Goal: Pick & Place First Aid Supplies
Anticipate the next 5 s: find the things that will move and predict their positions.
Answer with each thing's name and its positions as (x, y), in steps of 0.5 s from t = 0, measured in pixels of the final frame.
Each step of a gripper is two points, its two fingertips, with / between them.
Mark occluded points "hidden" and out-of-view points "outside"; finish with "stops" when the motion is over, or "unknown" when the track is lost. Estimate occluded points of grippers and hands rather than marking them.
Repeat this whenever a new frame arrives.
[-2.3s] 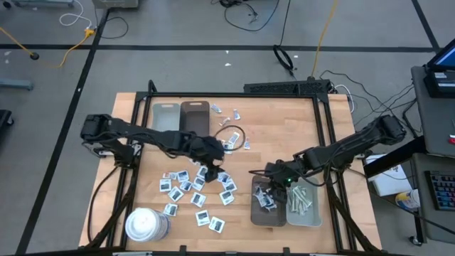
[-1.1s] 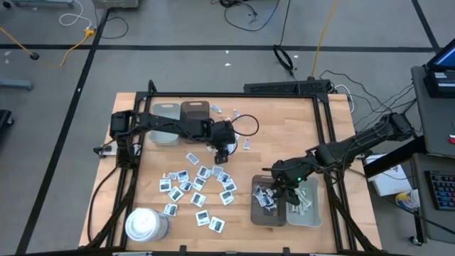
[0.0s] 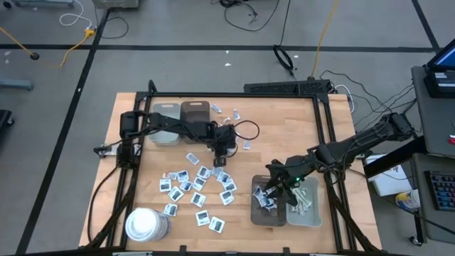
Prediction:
small white ointment packet: (230, 150) (242, 161) (250, 185) (250, 186) (252, 187) (256, 189) (264, 190) hidden hidden (266, 195) (266, 197)
robot's left gripper: (224, 155)/(224, 155) (242, 161)/(242, 161) (250, 184)/(250, 184) (249, 189)/(249, 189) (250, 188)/(250, 188) (247, 191)/(247, 194) (241, 200)/(241, 205) (240, 202)/(240, 206) (238, 205)/(238, 209) (228, 195)/(227, 200) (219, 181)/(217, 187)
robot's right gripper: (266, 197)/(264, 190) (258, 183)/(257, 175) (257, 184)/(256, 176) (255, 186)/(254, 178) (251, 188)/(250, 181) (253, 189)/(253, 189) (269, 187)/(269, 187) (268, 189)/(268, 189) (267, 196)/(268, 191) (266, 198)/(268, 189) (263, 191)/(265, 182)

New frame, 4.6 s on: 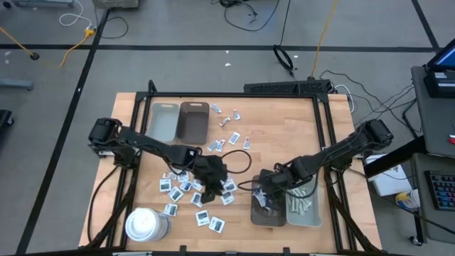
robot's left gripper: (224, 190)/(223, 195) (219, 181)/(217, 186) (223, 173)/(221, 182) (223, 175)/(220, 184) (222, 179)/(221, 181) (224, 179)/(224, 180) (224, 178)/(224, 178) stops

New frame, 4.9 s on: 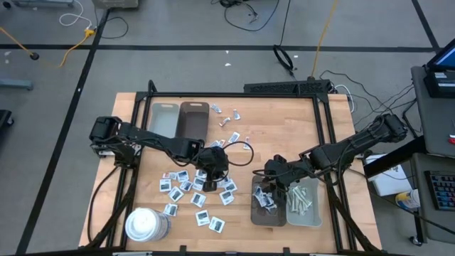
square white and blue wipe packet: hidden hidden hidden hidden hidden hidden hidden (227, 178) (233, 173) (237, 172) (238, 178)
robot's left gripper: (225, 174)/(225, 177) (223, 174)/(223, 177) (224, 176)/(224, 182) (224, 181)/(224, 181) (225, 181)/(225, 181) (224, 176)/(224, 178) (226, 174)/(226, 180) (229, 174)/(229, 179) (226, 176)/(226, 177) (240, 175)/(240, 175) (235, 182)/(235, 182)
robot's right gripper: (261, 190)/(262, 181) (261, 190)/(262, 181) (260, 190)/(261, 181) (260, 190)/(261, 182) (260, 190)/(261, 182) (260, 190)/(260, 181) (260, 190)/(260, 181) (260, 190)/(261, 182) (260, 189)/(260, 180) (254, 186)/(255, 177) (245, 183)/(245, 173)

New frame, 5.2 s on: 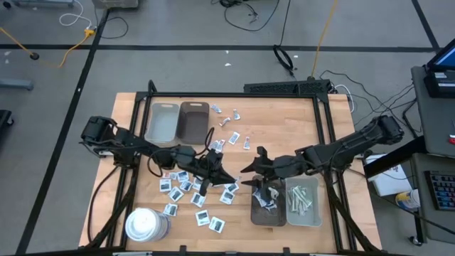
square white and blue wipe packet: (238, 180) (237, 182) (253, 186) (269, 191) (269, 201) (268, 208) stops
robot's left gripper: (236, 182)/(236, 182) (235, 182)/(235, 182) (237, 177)/(236, 180) (237, 176)/(236, 180) (237, 176)/(236, 180) (236, 179)/(235, 183) (224, 173)/(225, 178) (218, 173)/(219, 179) (219, 183)/(220, 188) (218, 186)/(218, 188) (228, 192)/(228, 192)
robot's right gripper: (241, 181)/(241, 171) (236, 182)/(236, 181) (248, 189)/(248, 189) (271, 192)/(271, 192) (267, 199)/(267, 199) (265, 204)/(265, 196) (264, 201)/(263, 192) stops

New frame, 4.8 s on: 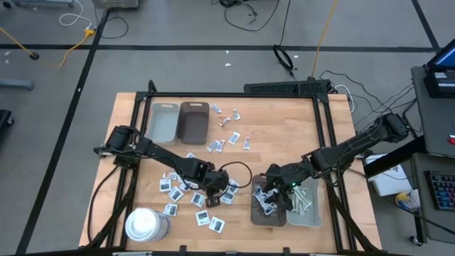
square white and blue wipe packet: hidden (235, 188) (236, 189) (236, 189) (239, 190) (242, 191) (258, 191) (265, 195) (265, 198) stops
robot's left gripper: (220, 191)/(220, 191) (238, 193)/(238, 193) (236, 193)/(236, 193) (236, 193)/(236, 193) (236, 193)/(236, 193) (237, 190)/(237, 191) (237, 188)/(236, 192) (237, 189)/(236, 192) (237, 189)/(235, 192) (214, 178)/(215, 183) (196, 174)/(197, 179)
robot's right gripper: (264, 202)/(262, 192) (262, 201)/(260, 192) (249, 191)/(247, 180) (238, 192)/(236, 182) (238, 191)/(238, 190) (243, 190)/(243, 190) (265, 190)/(265, 190) (265, 193)/(265, 193) (263, 198)/(264, 191) stops

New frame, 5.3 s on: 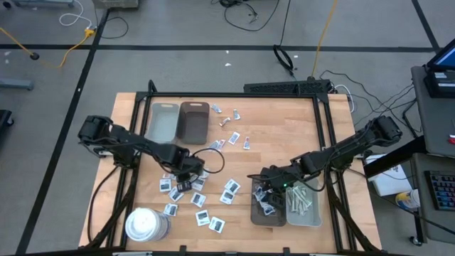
square white and blue wipe packet: hidden hidden hidden (209, 174) (213, 171) (229, 166) (232, 168) (237, 172) (250, 181) (259, 191) (267, 198)
robot's left gripper: (185, 173)/(186, 177) (183, 174)/(183, 178) (186, 177)/(186, 177) (213, 174)/(213, 174) (214, 170)/(214, 170) (230, 164)/(230, 164) (236, 167)/(236, 167) (236, 170)/(236, 170) (234, 175)/(234, 179) stops
robot's right gripper: (260, 201)/(260, 191) (258, 201)/(258, 192) (256, 201)/(256, 192) (255, 202)/(253, 193) (242, 192)/(242, 182) (236, 173)/(237, 164) (235, 172)/(236, 163) (236, 170)/(236, 170) (247, 180)/(247, 180) (267, 187)/(267, 187) (268, 200)/(268, 200)

